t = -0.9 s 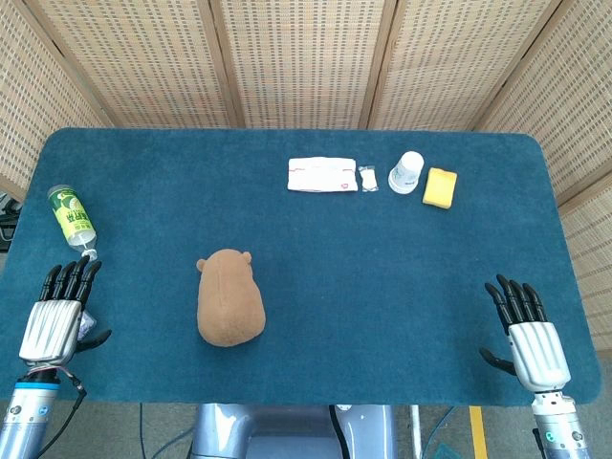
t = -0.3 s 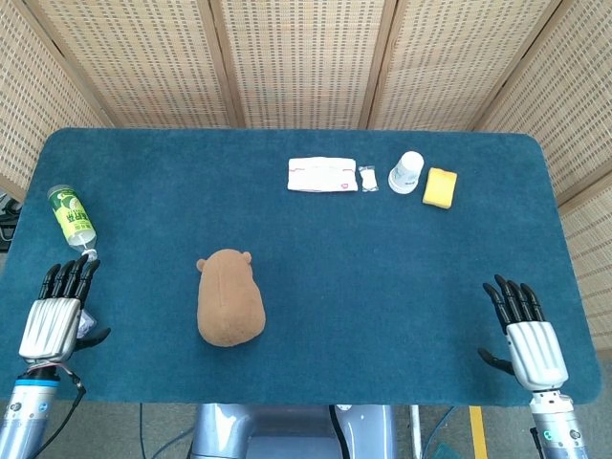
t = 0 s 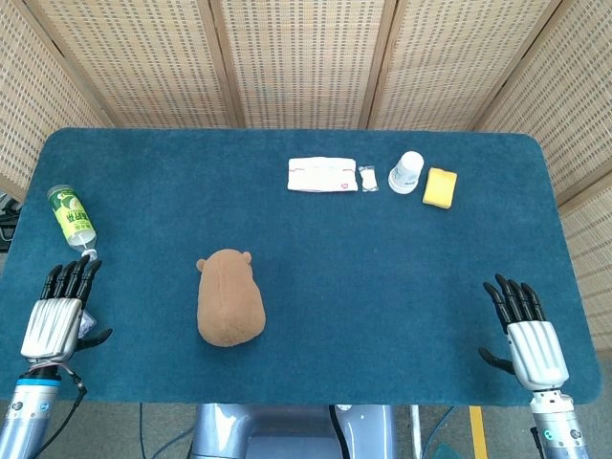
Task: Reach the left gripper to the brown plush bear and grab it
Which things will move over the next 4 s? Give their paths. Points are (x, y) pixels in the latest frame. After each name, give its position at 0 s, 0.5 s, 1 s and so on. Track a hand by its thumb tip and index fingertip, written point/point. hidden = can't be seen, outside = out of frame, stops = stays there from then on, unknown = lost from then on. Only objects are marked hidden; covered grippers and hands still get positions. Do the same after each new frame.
left robot hand: (111, 330)/(100, 261) (125, 306)/(119, 255) (144, 267)/(142, 243) (181, 257)/(181, 244) (195, 266)/(195, 254) (201, 268)/(202, 257) (203, 267)/(204, 258) stops

